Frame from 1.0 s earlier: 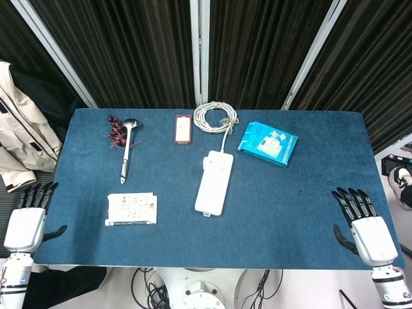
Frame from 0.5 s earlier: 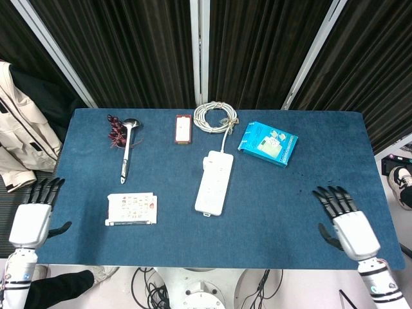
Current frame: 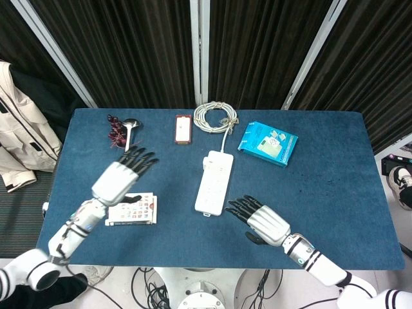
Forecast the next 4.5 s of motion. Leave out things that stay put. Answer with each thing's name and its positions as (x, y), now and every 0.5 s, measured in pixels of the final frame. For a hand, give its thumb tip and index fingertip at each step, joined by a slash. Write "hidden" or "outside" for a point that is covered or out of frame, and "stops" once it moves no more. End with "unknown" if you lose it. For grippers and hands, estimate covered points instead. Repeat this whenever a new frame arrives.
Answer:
white charger plug: (210, 164) (210, 164) hidden hidden hidden hidden hidden hidden (197, 155) (189, 162)
left robot hand: (141, 197)/(158, 160) (193, 185)/(216, 161) (208, 179)/(228, 162) (210, 176)/(229, 162) (207, 174)/(225, 160) (210, 170)/(223, 158) (210, 168)/(222, 155) (208, 166)/(220, 153) (195, 162)/(208, 146) (175, 173)/(198, 142)
right robot hand: (246, 233)/(225, 209) (228, 228)/(209, 204) (224, 226)/(206, 203) (223, 225)/(204, 201) (222, 224)/(203, 201) (221, 224)/(203, 201) (221, 224)/(203, 201) (221, 224)/(203, 201) (225, 222)/(206, 199) (236, 216)/(218, 189)

